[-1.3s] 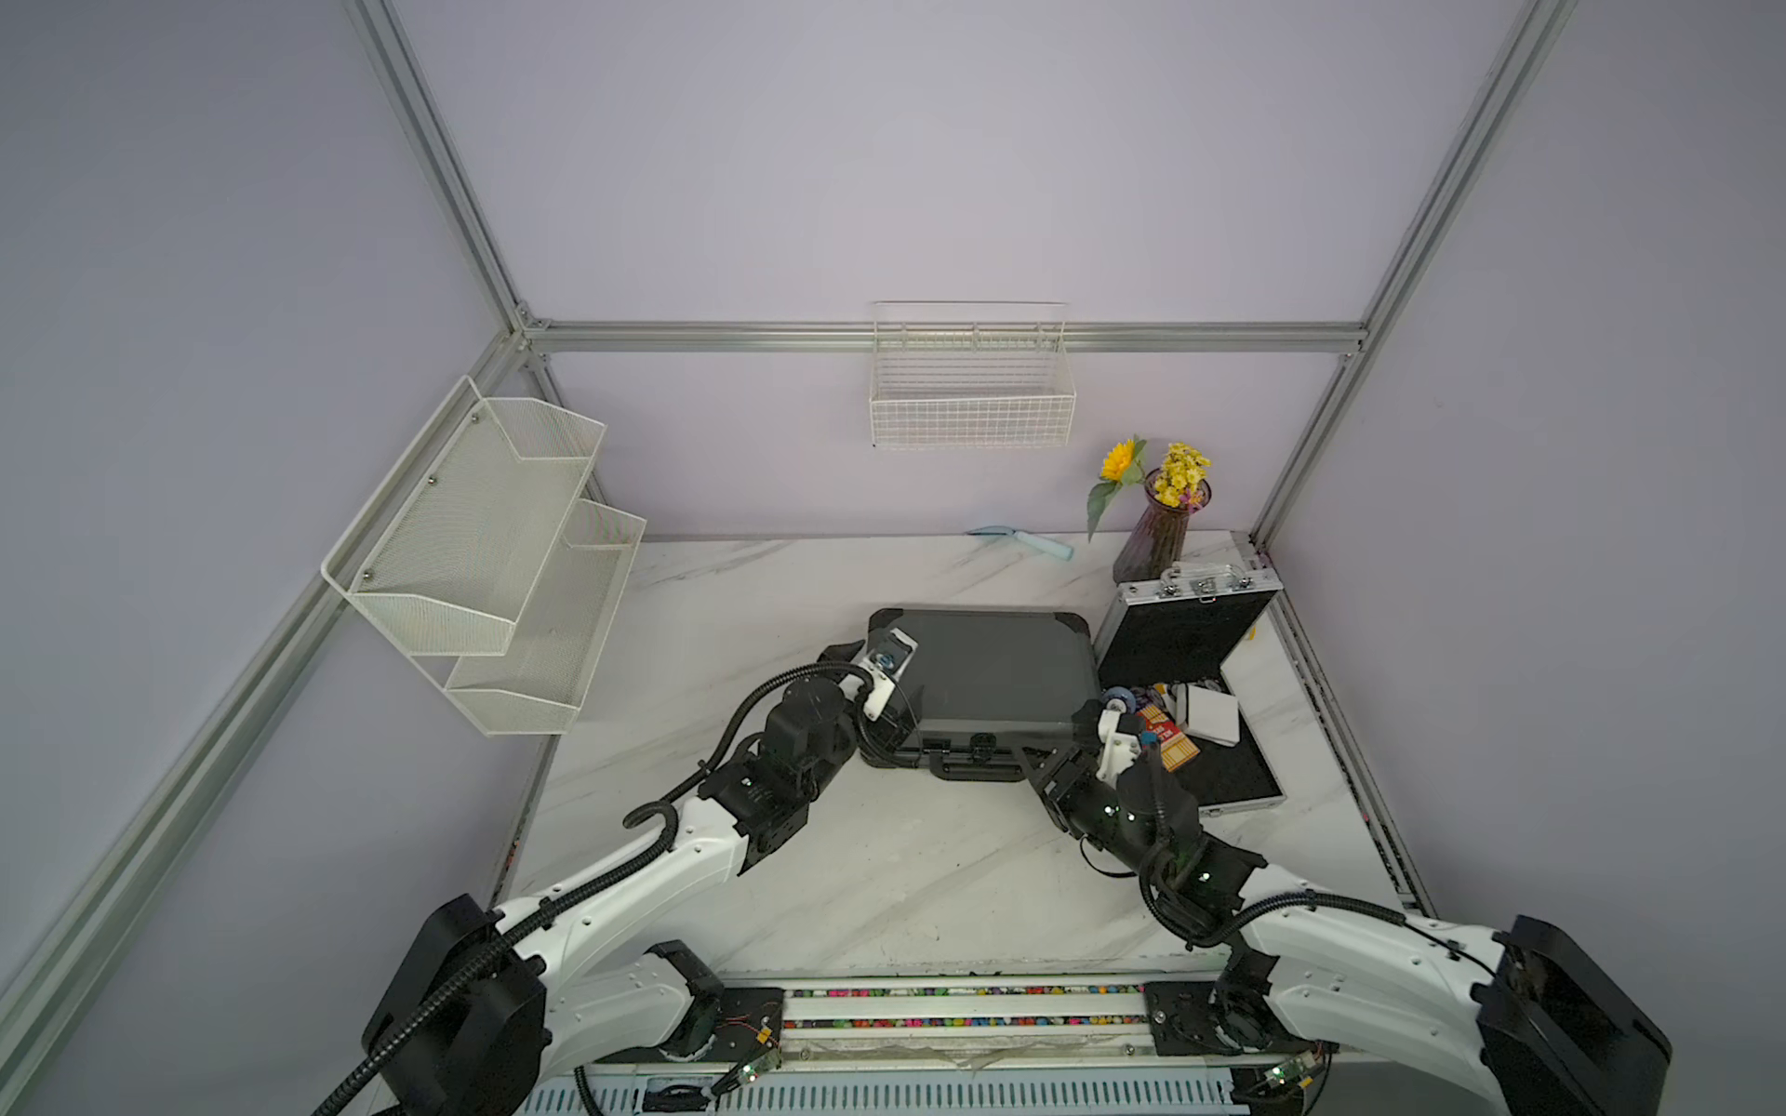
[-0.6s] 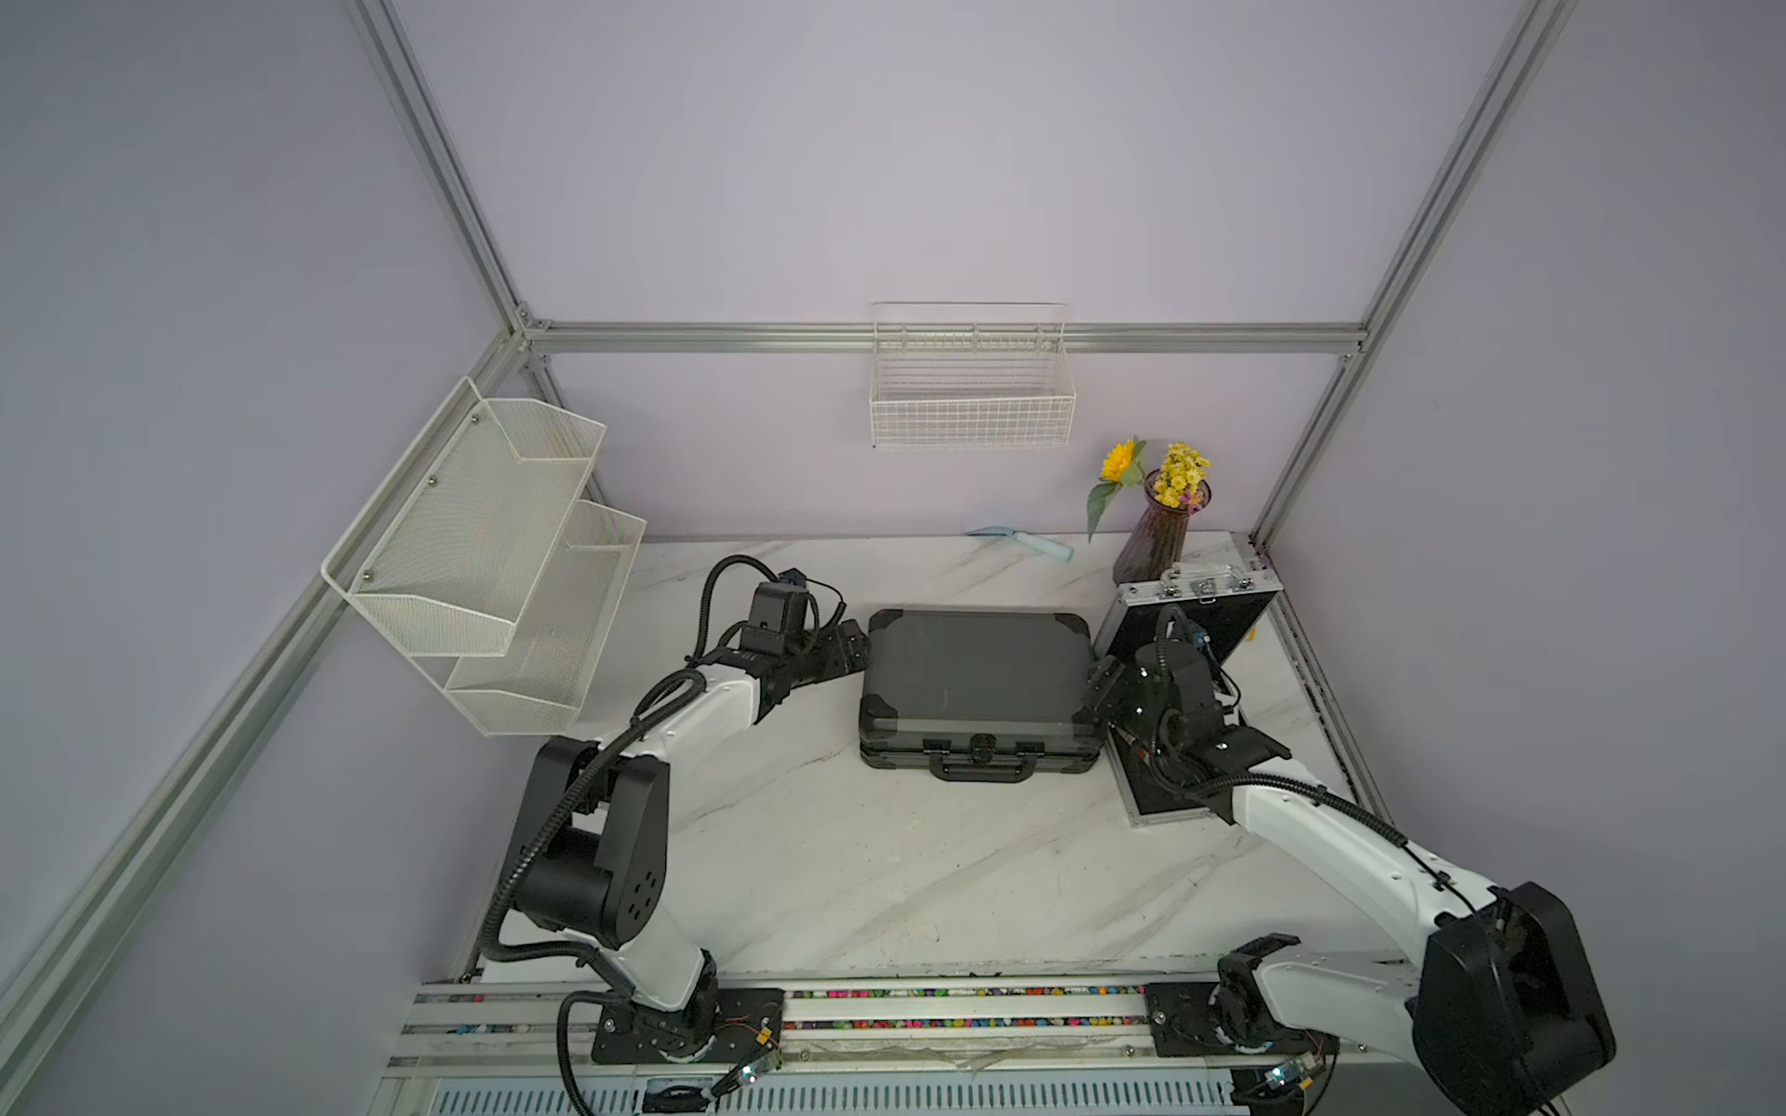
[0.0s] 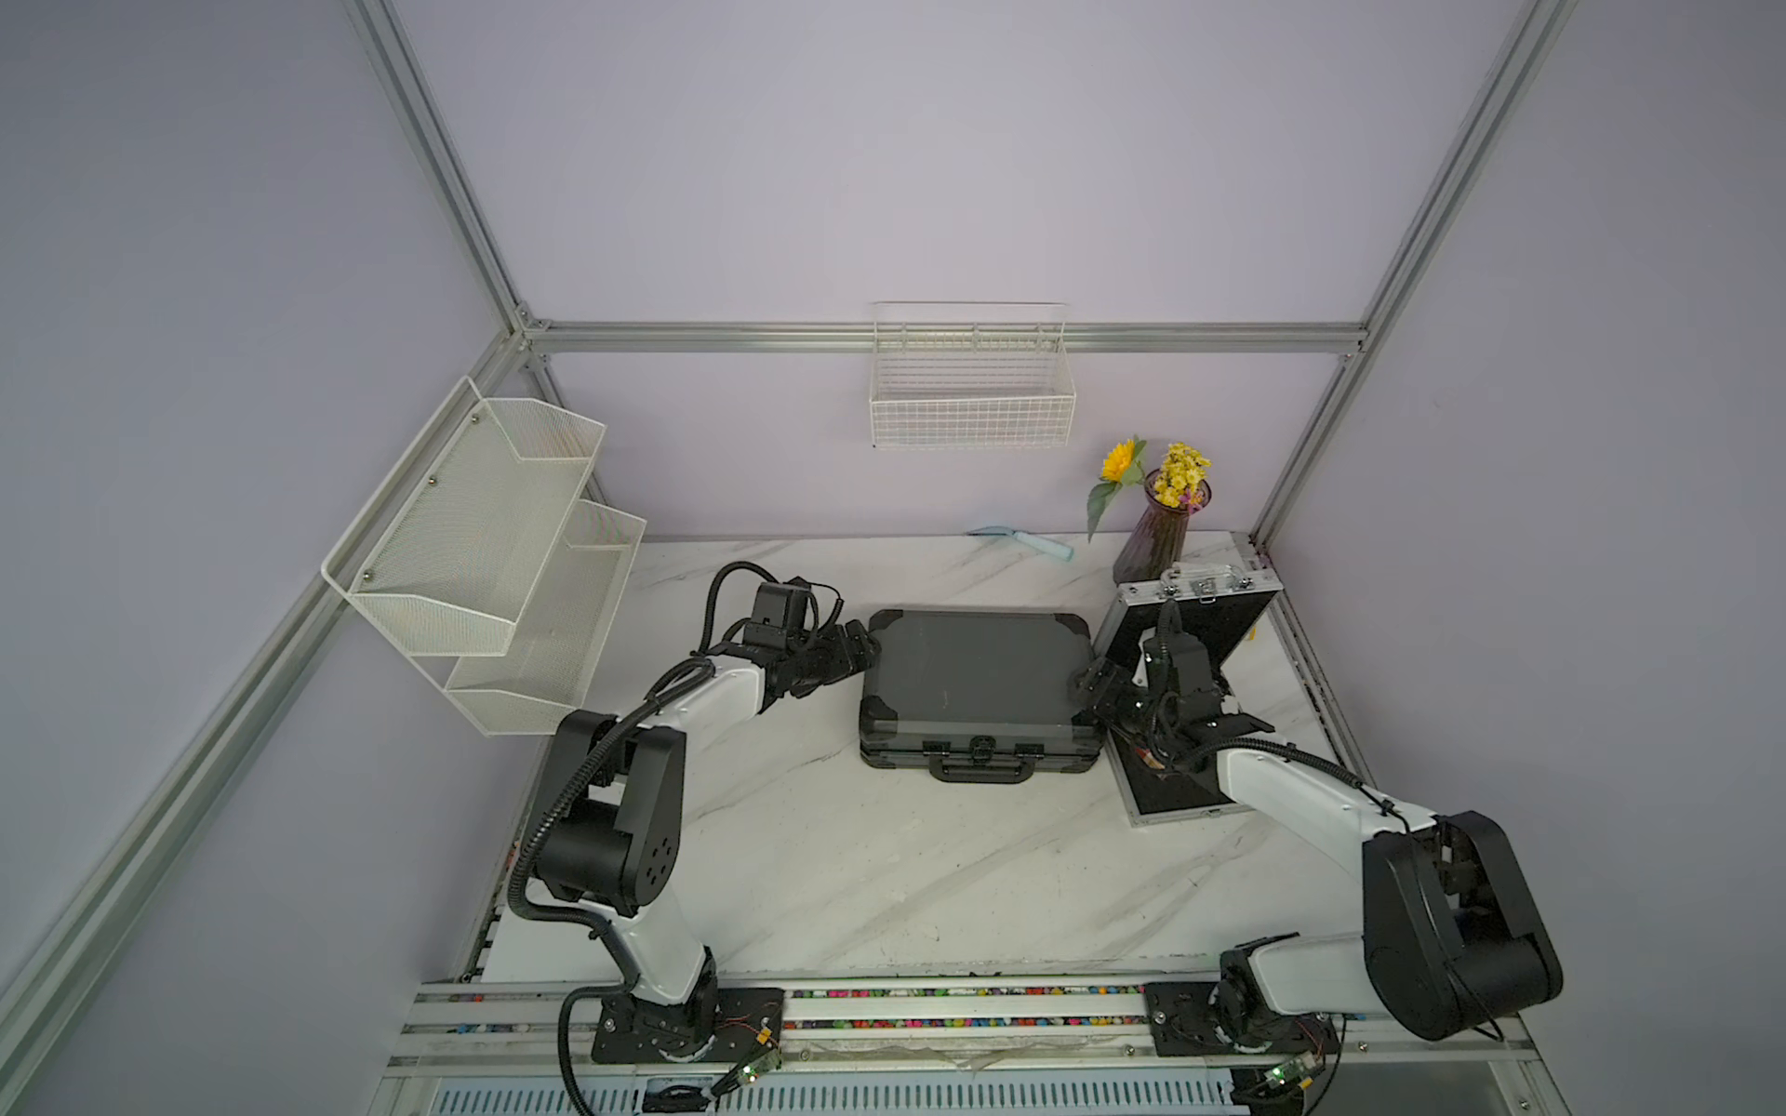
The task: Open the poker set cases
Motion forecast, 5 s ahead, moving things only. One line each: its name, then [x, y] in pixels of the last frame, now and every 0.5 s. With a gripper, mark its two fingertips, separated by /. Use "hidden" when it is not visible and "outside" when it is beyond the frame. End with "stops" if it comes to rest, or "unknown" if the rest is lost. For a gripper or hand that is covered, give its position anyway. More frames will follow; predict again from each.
large dark grey poker case: [979, 692] [979, 692] [979, 692] [979, 692] [928, 697] [899, 717] [902, 756] stops
robot's left gripper: [833, 668]/[878, 647] [834, 672]/[879, 650] [837, 677]/[881, 654] [835, 687]/[878, 662] [811, 698]/[853, 669] [786, 725]/[826, 692] [786, 765]/[821, 730] [782, 806]/[823, 770] [785, 809]/[827, 772] [787, 809]/[828, 771] [786, 771]/[826, 732]
robot's right gripper: [1072, 678]/[1110, 705] [1065, 679]/[1100, 706] [1061, 686]/[1104, 719] [1052, 690]/[1091, 721] [1002, 701]/[1039, 728] [975, 719]/[1012, 743] [984, 768]/[1024, 793] [1000, 790]/[1045, 818] [1001, 799]/[1042, 830] [995, 792]/[1028, 824] [989, 761]/[1014, 790]

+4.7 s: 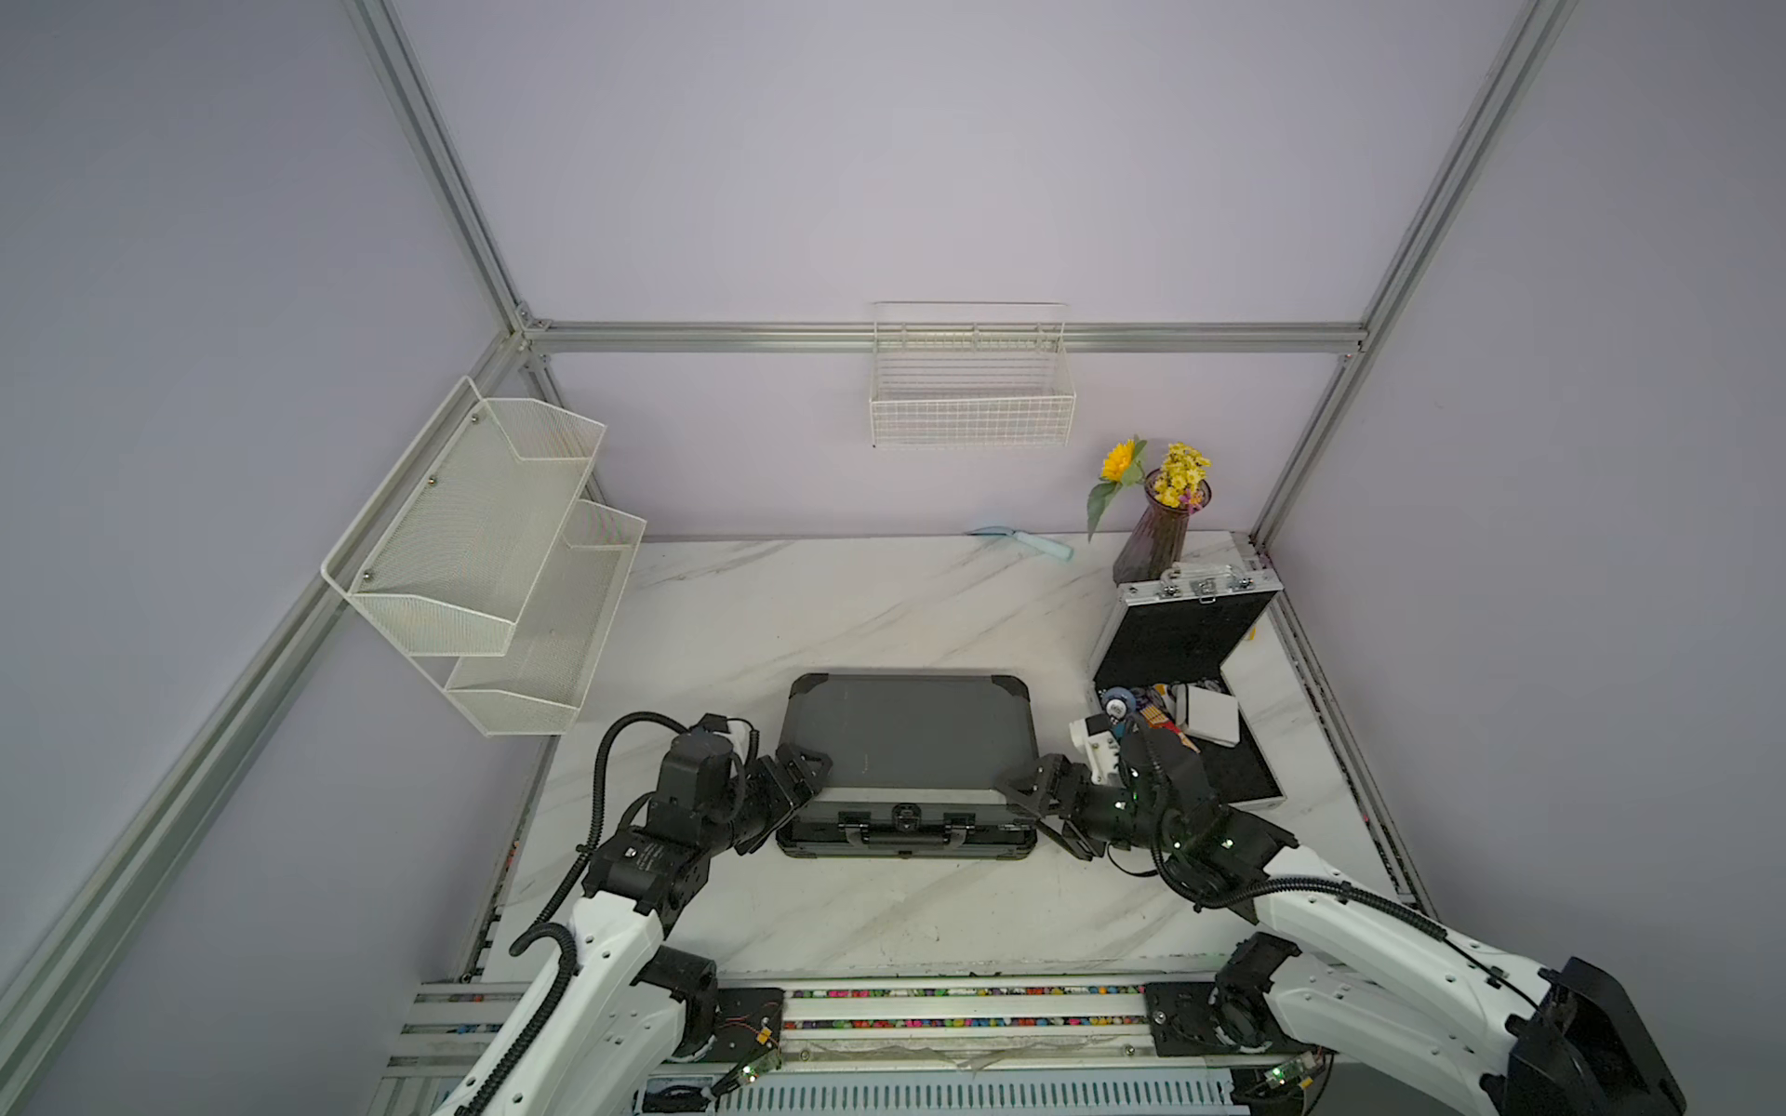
large dark grey poker case: [907, 764] [907, 756] [907, 734] [907, 700] stops
robot's left gripper: [789, 800]/[829, 760] [785, 734]/[825, 696] [782, 656]/[824, 620] [771, 602]/[811, 564] [769, 620]/[807, 584] [662, 679]/[728, 647] [618, 715]/[690, 688] [651, 696]/[721, 683] [669, 696]/[737, 689] stops
robot's right gripper: [996, 784]/[1025, 816] [977, 727]/[1001, 753] [968, 668]/[995, 698] [970, 612]/[995, 648] [972, 634]/[995, 673] [1050, 598]/[1107, 622] [1136, 660]/[1210, 676] [1120, 696]/[1190, 701] [1133, 673]/[1200, 679] [1140, 649]/[1205, 662] [1140, 656]/[1205, 669]

